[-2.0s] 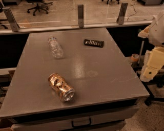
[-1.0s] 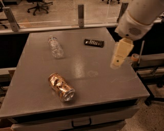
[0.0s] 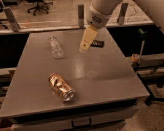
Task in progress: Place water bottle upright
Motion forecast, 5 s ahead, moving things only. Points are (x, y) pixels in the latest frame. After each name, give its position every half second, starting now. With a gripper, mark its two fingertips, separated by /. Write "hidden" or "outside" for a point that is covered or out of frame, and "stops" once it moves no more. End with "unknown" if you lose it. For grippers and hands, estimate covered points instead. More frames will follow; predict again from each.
clear plastic water bottle: (56, 47) (56, 47) (56, 47) (56, 47) (56, 47) (56, 47) (56, 47) (56, 47) (59, 46) (62, 40) (65, 36)
robot gripper with yellow fingers: (82, 51)/(91, 25) (71, 46)/(83, 25) (55, 40)/(74, 26) (45, 38)/(68, 29) (39, 38)/(67, 33) (38, 41)/(67, 38) (39, 43)/(68, 41) (44, 45)/(66, 41) (49, 43)/(60, 40) (51, 36)/(62, 32) (53, 29)/(61, 25)

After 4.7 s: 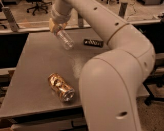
clear plastic water bottle: (64, 37) (66, 35) (69, 32) (71, 28) (70, 27) (72, 27) (79, 28) (85, 32) (89, 35) (94, 39) (95, 42)
robot gripper with yellow fingers: (52, 32)/(63, 29) (54, 27)/(61, 23) (58, 22)/(63, 18) (62, 19)/(67, 16) (61, 18)/(66, 15) (63, 17)/(68, 14) (70, 19)/(75, 15) (78, 23)/(84, 19) (84, 26)/(91, 22) (90, 30)/(97, 26) (92, 33)/(99, 28)

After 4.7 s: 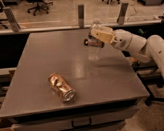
clear plastic water bottle: (95, 40) (96, 42) (96, 44) (97, 44) (97, 46) (97, 47) (98, 48) (98, 49) (98, 49) (95, 49) (95, 49)
robot gripper with yellow fingers: (91, 32)/(99, 27) (92, 34)/(100, 29) (94, 36)/(101, 31) (95, 37)/(102, 32) (95, 38)/(102, 33) (96, 41)/(103, 35) (96, 42)/(103, 36) (97, 45)/(103, 37) (105, 55)/(104, 33) (109, 54)/(105, 31) (124, 39)/(121, 22)

